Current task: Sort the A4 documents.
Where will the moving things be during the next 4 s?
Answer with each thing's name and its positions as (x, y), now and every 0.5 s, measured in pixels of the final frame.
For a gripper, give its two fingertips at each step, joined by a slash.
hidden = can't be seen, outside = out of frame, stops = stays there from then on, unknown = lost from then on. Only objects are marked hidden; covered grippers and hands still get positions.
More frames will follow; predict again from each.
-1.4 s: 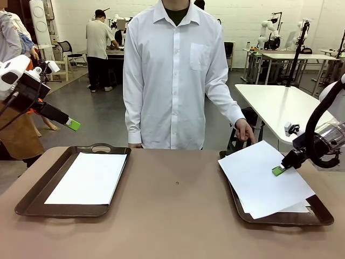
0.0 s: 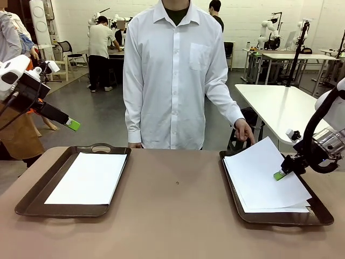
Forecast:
right gripper: (275, 177)/(277, 179) (276, 175)/(278, 177) (280, 172)/(286, 177) (284, 168)/(293, 177) stops

